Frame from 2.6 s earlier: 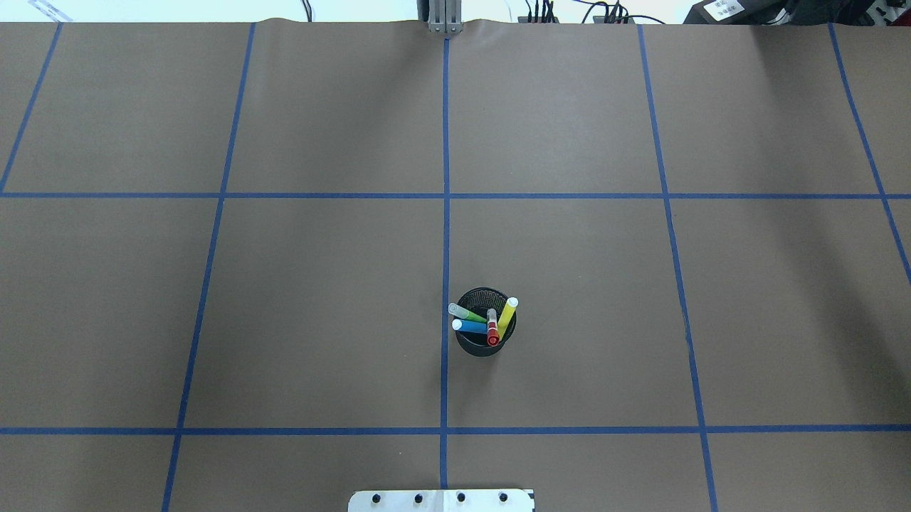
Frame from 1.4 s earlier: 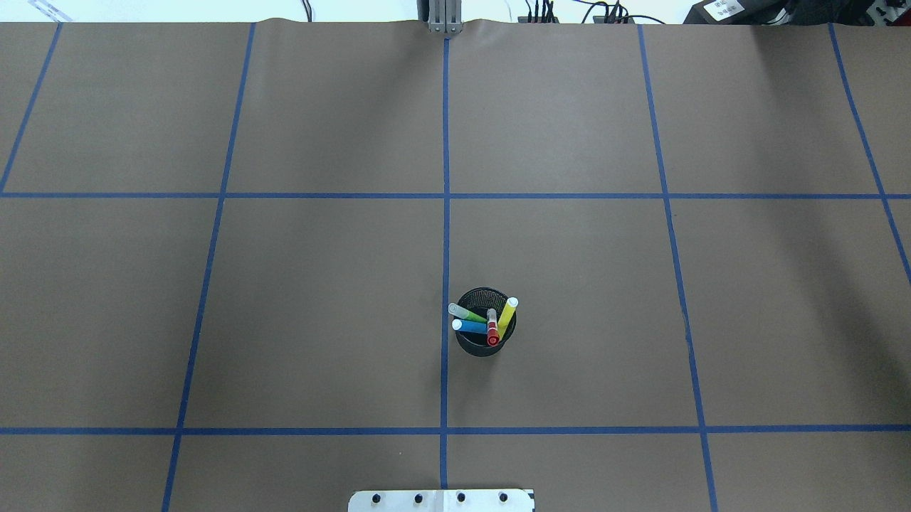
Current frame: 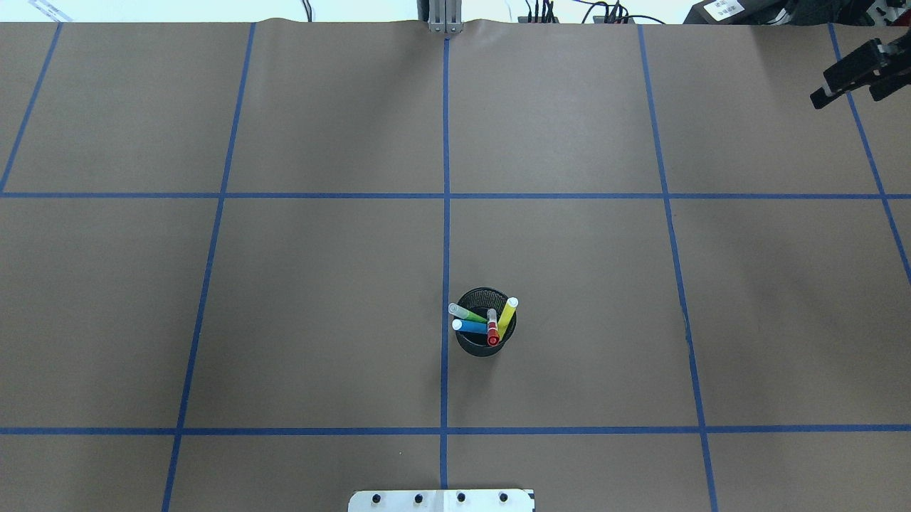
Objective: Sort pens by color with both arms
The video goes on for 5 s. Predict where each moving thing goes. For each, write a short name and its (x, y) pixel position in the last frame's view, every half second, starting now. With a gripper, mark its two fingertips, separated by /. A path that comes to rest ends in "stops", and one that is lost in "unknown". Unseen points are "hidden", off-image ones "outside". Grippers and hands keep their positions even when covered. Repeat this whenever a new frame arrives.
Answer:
robot's right gripper: (812, 106)/(866, 98) (708, 126)/(765, 114) (627, 184)/(692, 175) (583, 222)/(654, 219) (548, 239)/(625, 229) (503, 263)/(576, 249) (492, 279)/(558, 254) (472, 292)/(531, 257) (441, 284)/(495, 251) (439, 292)/(493, 261) (436, 320)/(490, 289)

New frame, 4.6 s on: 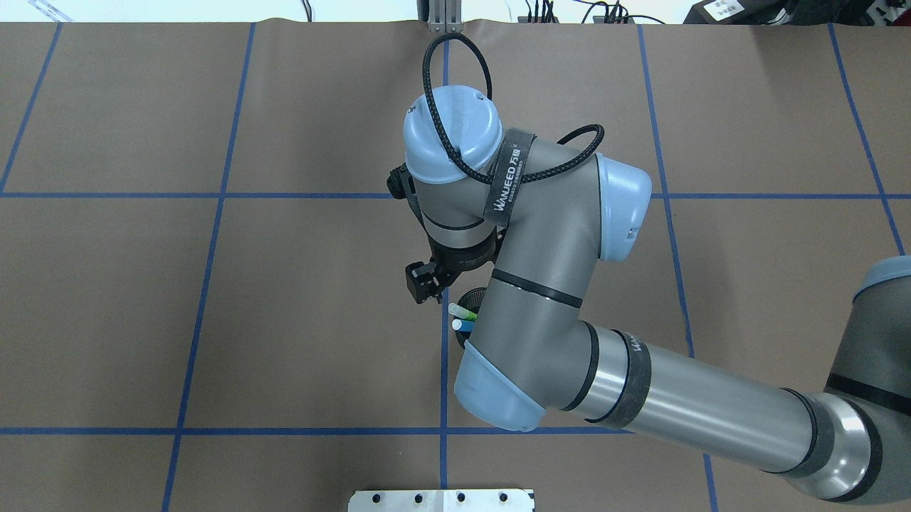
robot's right gripper: (439, 296)/(493, 265) (436, 322)/(490, 291) (440, 333)/(493, 302) (440, 341)/(493, 310) (444, 345)/(496, 314) (447, 340)/(499, 309) (450, 333)/(498, 303) (447, 332)/(493, 304) (447, 330)/(490, 304) (450, 326)/(486, 304) (451, 320)/(484, 301)

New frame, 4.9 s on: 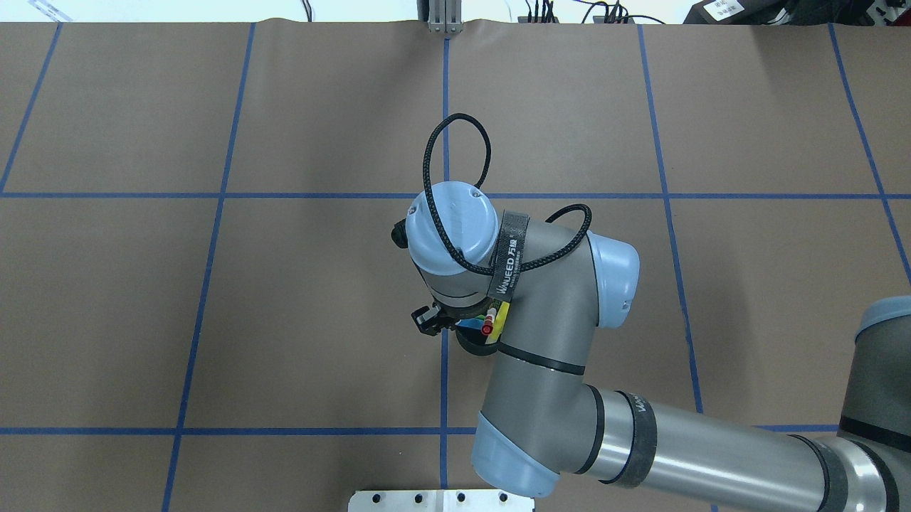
blue marker: (474, 323) (476, 321) (477, 320) (479, 319) (480, 319) (481, 319) (482, 321) (483, 320) (485, 317) (487, 307) (491, 294)
yellow marker: (500, 320) (500, 319) (500, 319) (500, 321) (500, 322) (494, 325) (482, 331) stops
robot's right gripper: (451, 322)/(484, 302) (454, 318)/(483, 301) (457, 318)/(484, 302) (461, 318)/(486, 304) (466, 321)/(487, 308) (467, 320)/(482, 312) (469, 320)/(481, 313) (471, 319)/(482, 313) (475, 314)/(486, 308) (477, 301)/(488, 296) (481, 280)/(493, 275)

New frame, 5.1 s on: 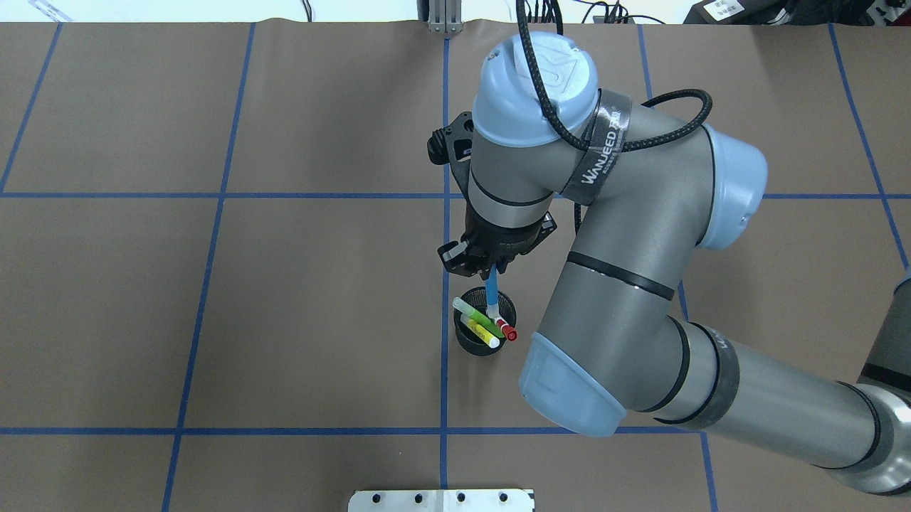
blue marker: (492, 290) (508, 243) (516, 187) (517, 124) (527, 97) (526, 114) (527, 132) (525, 158) (510, 201) stops
robot's left gripper: outside outside outside outside outside outside outside outside outside outside (66, 145)/(127, 137)
robot's right gripper: (483, 273)/(495, 268) (496, 232)/(509, 228) (512, 162)/(524, 159) (510, 103)/(522, 100) (527, 79)/(538, 76) (527, 101)/(538, 97) (527, 121)/(537, 118) (522, 133)/(543, 125) (510, 137)/(557, 120) (547, 134)/(601, 121) (563, 137)/(617, 128)

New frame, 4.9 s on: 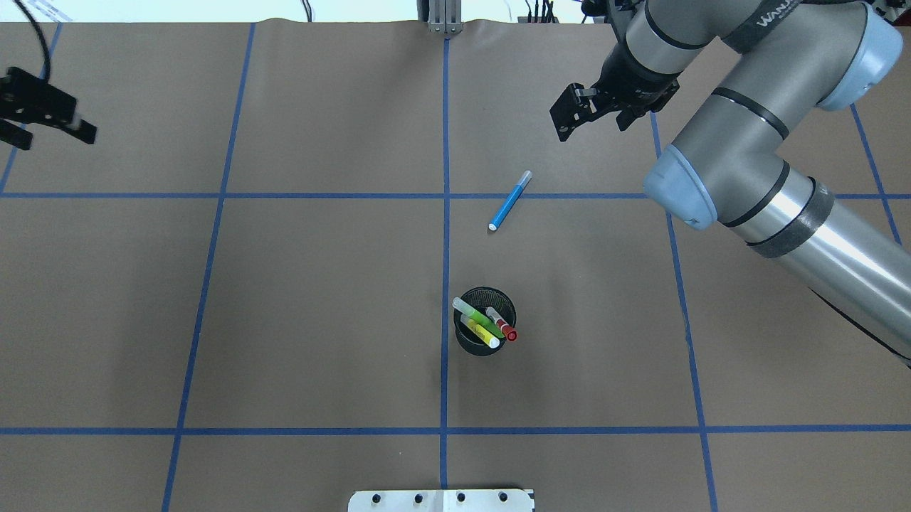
robot's left gripper: (21, 143)/(81, 139) (165, 164)/(229, 145) (284, 182)/(356, 161) (393, 207)/(464, 187) (455, 242)/(516, 224) (480, 272)/(533, 252) (492, 318)/(540, 296) (495, 340)/(540, 320) (496, 339)/(538, 322) (500, 340)/(537, 326) (502, 346)/(537, 333)
robot's right gripper: (561, 136)/(615, 126) (567, 138)/(621, 129) (570, 138)/(625, 129) (570, 142)/(625, 133) (570, 146)/(624, 137) (570, 149)/(626, 139) stops

